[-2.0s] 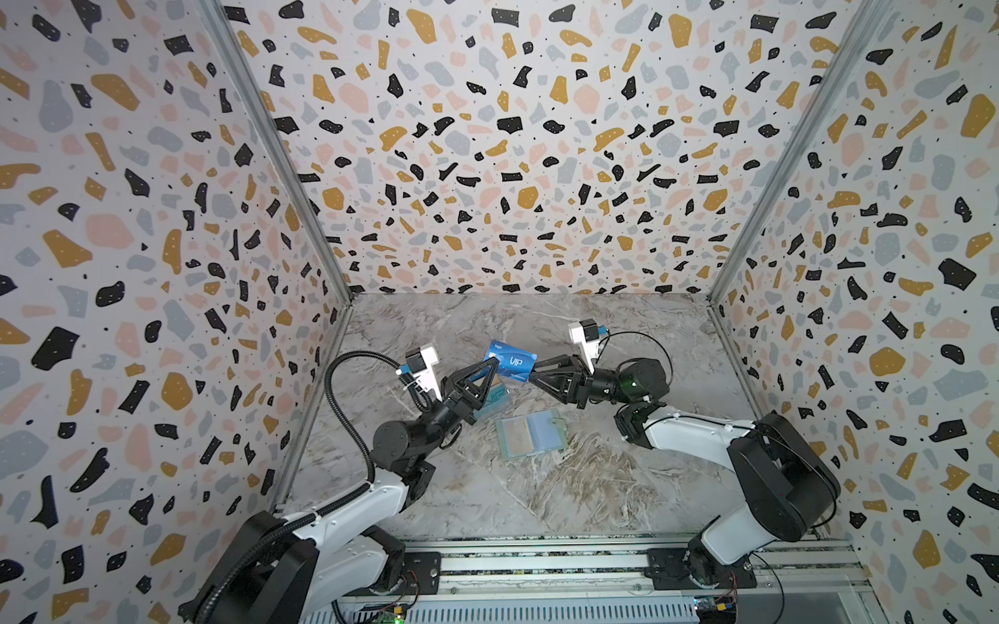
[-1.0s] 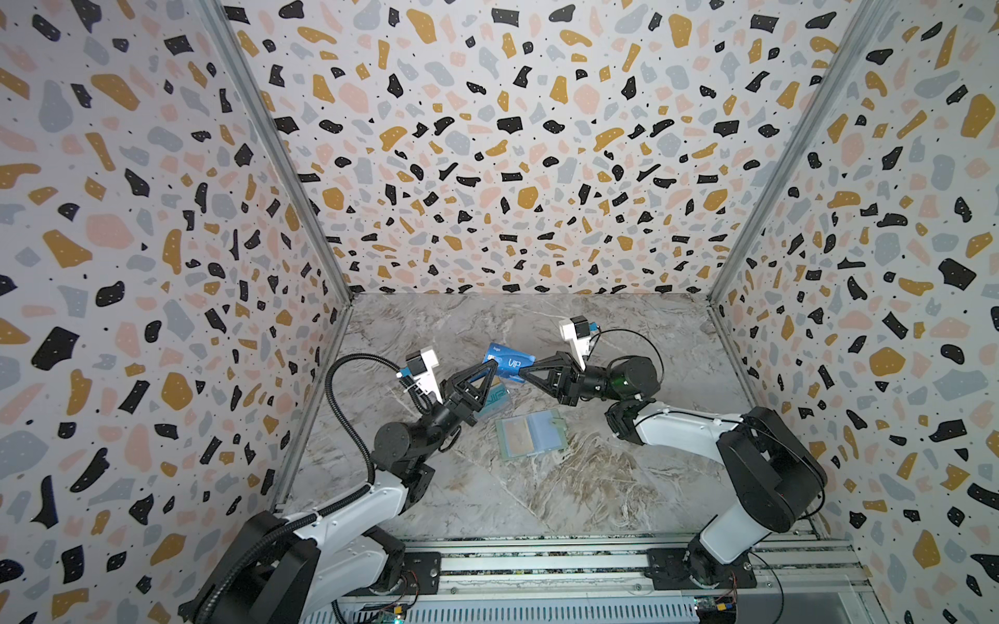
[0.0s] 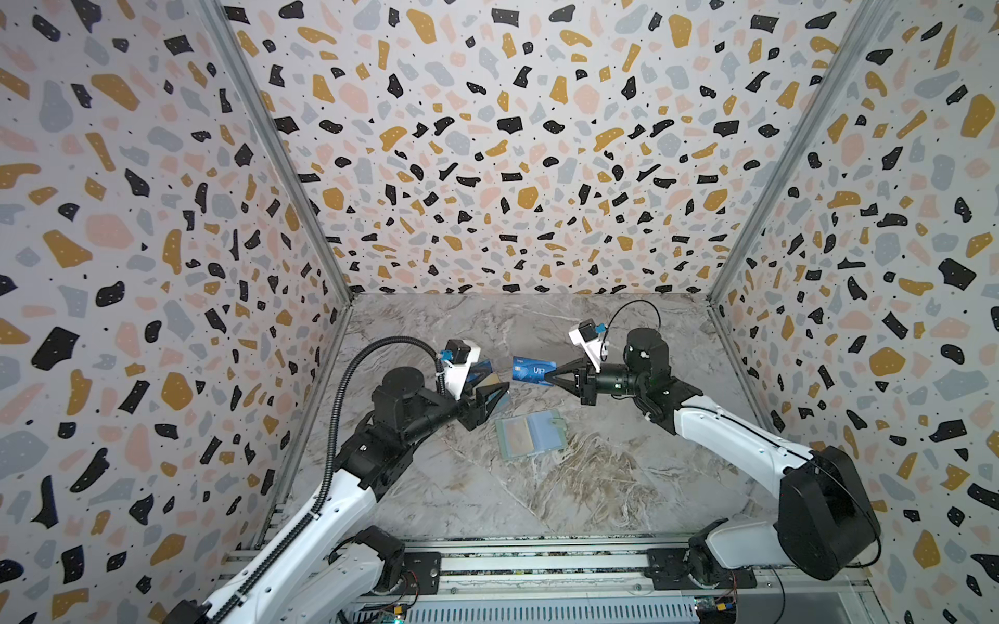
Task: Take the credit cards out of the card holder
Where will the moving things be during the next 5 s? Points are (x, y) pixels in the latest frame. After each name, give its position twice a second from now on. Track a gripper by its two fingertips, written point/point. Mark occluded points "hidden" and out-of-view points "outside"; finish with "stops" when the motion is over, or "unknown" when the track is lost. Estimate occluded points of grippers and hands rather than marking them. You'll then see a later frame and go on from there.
blue VIP card: (534, 371) (534, 409) (523, 431) (520, 433) (517, 431) (514, 431) (509, 413) (487, 378) (474, 363) stops
robot's left gripper: (490, 370)/(507, 384) (502, 394)/(513, 417) (504, 416)/(510, 440) (509, 426)/(511, 443) (511, 431)/(513, 440) (513, 430)/(513, 430) (511, 415)/(511, 416) (483, 374)/(484, 374) (474, 356)/(474, 356) (472, 358)/(472, 359) (473, 364)/(473, 365)
robot's right gripper: (545, 376)/(545, 376) (547, 411)/(547, 410) (534, 434)/(534, 434) (529, 436)/(529, 436) (525, 433)/(525, 432) (524, 432)/(524, 431) (529, 428)/(531, 410) (559, 415)/(569, 384) (567, 401)/(585, 374) stops

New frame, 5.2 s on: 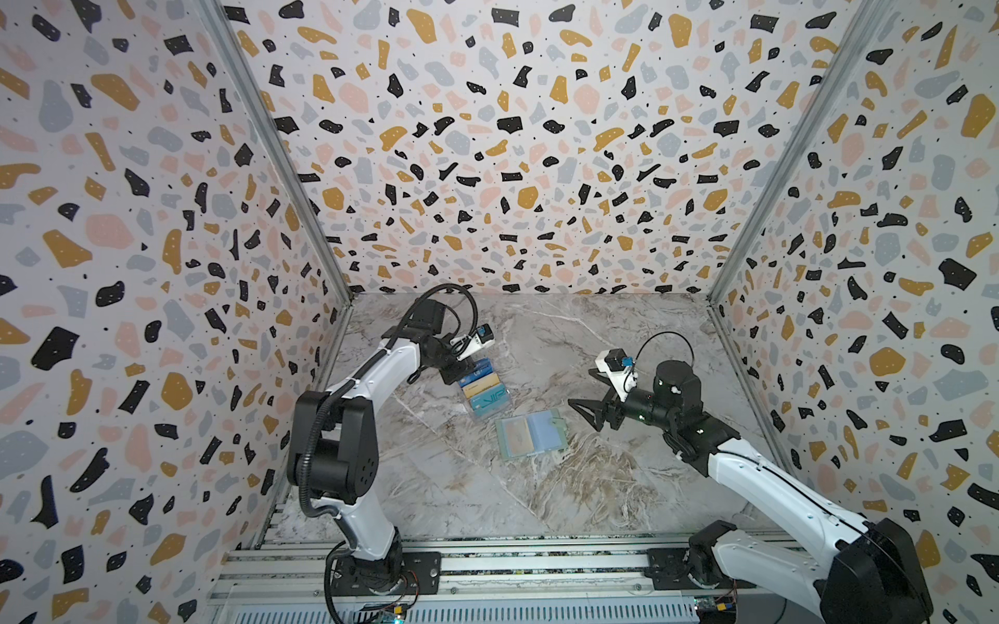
robot's left gripper: (474, 366)/(474, 366) (475, 365)/(476, 366) (476, 372)/(476, 373) (476, 375)/(477, 375) (478, 374)/(481, 378) (477, 366)/(481, 372) (473, 355)/(479, 361) (466, 357)/(476, 366) (488, 408)/(495, 414) (505, 425)/(506, 425) (506, 441)/(506, 441)
robot's right gripper: (569, 400)/(589, 373) (570, 400)/(589, 373) (570, 400)/(589, 373) (570, 400)/(589, 373) (570, 400)/(589, 373) (570, 400)/(589, 372) (570, 398)/(590, 372) (566, 399)/(586, 377) (551, 412)/(570, 392) (542, 425)/(560, 409) (533, 433)/(550, 417)

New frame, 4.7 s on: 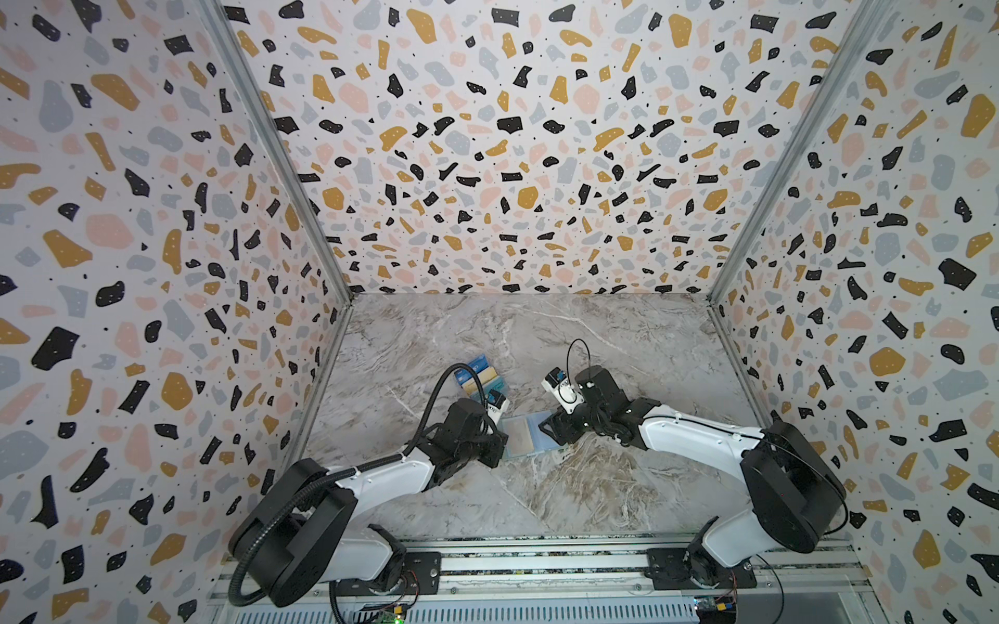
robot's right gripper: (539, 428)/(557, 412) (529, 434)/(545, 419) (523, 444)/(538, 429) (515, 449)/(530, 432) (512, 452)/(528, 433) (512, 449)/(527, 432) (515, 443)/(528, 430) (510, 453)/(524, 434) stops

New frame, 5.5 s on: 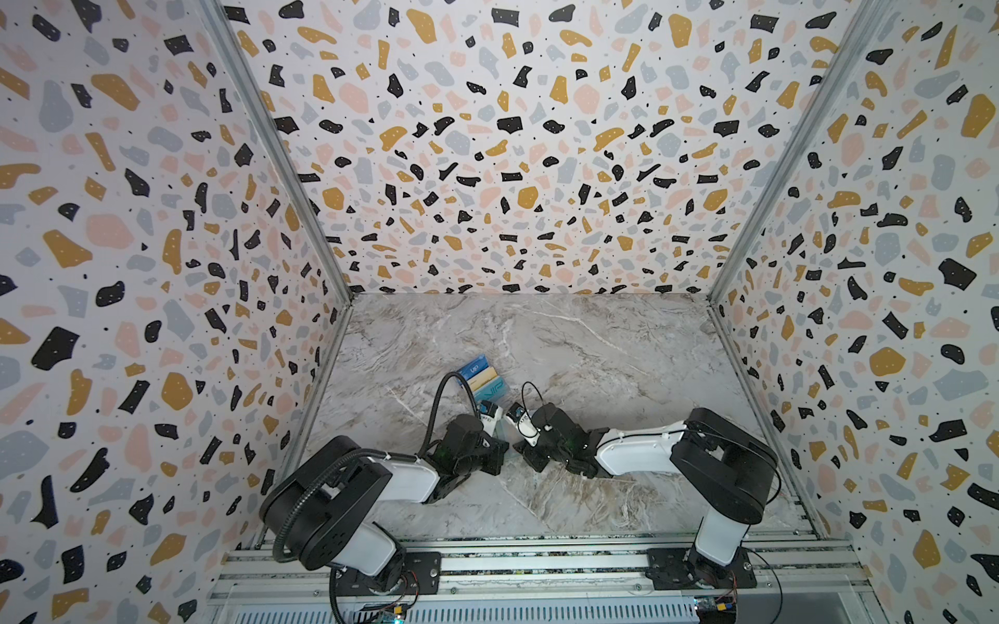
robot's right gripper: (516, 446)/(525, 434) (513, 454)/(524, 436) (515, 446)/(524, 434) (510, 454)/(522, 436) (514, 449)/(524, 435) (518, 443)/(523, 436) (530, 433)/(538, 426) (550, 424)/(560, 418) (537, 413)/(546, 408) (524, 436)/(531, 432) (519, 435)/(527, 432)

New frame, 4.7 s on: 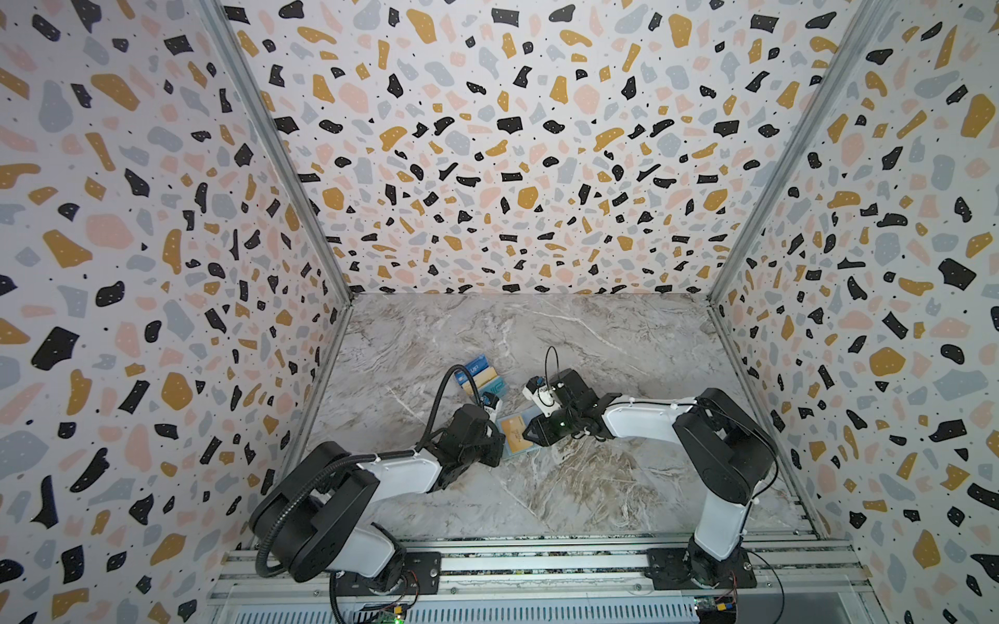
yellow card: (515, 434) (512, 434) (512, 432) (510, 431) (512, 432) (513, 431) (518, 428) (522, 427) (527, 424) (535, 416) (538, 412)
robot's left gripper: (500, 438)/(500, 438) (499, 439)/(500, 439) (499, 440)/(499, 440) (499, 440)/(499, 440) (499, 440)/(499, 440) (499, 439)/(499, 439) (499, 439)/(499, 439) (499, 439)/(499, 439) (497, 439)/(499, 439) (490, 427)/(504, 431) (503, 419)/(520, 429)
robot's right gripper: (523, 436)/(531, 432) (518, 435)/(525, 432) (516, 434)/(522, 432) (513, 430)/(517, 429) (512, 438)/(515, 438) (512, 439)/(514, 439) (518, 435)/(520, 435) (524, 434)/(525, 434) (531, 432)/(532, 432) (539, 422)/(539, 422) (544, 419)/(544, 419)

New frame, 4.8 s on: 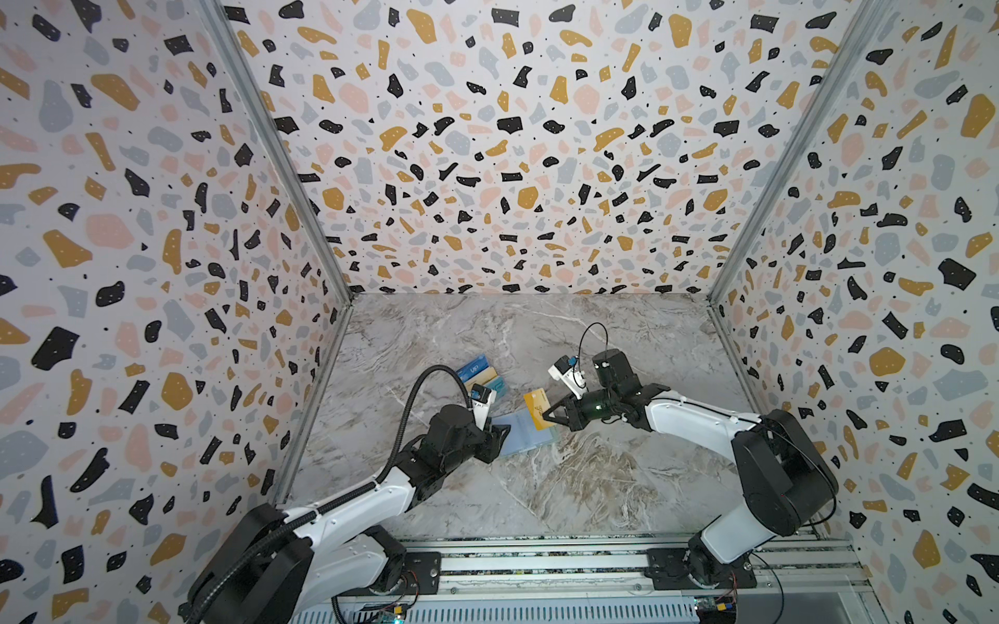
yellow card: (540, 409) (534, 421) (531, 437) (529, 450) (528, 450) (528, 443) (528, 418) (524, 403) (521, 396) stops
robot's left gripper: (491, 420)/(509, 428) (517, 413)/(531, 426) (515, 411)/(525, 422) (524, 431)/(527, 437) (526, 439)/(528, 444) (527, 440)/(528, 440) (526, 413)/(527, 414) (518, 399)/(518, 400) (513, 392)/(514, 393) stops
robot's right gripper: (543, 417)/(543, 417) (540, 429)/(540, 429) (537, 444)/(537, 444) (536, 454)/(536, 453) (536, 454)/(536, 454) (535, 453)/(533, 442) (546, 438)/(548, 418) (541, 410)/(540, 399) (535, 408)/(533, 402) stops

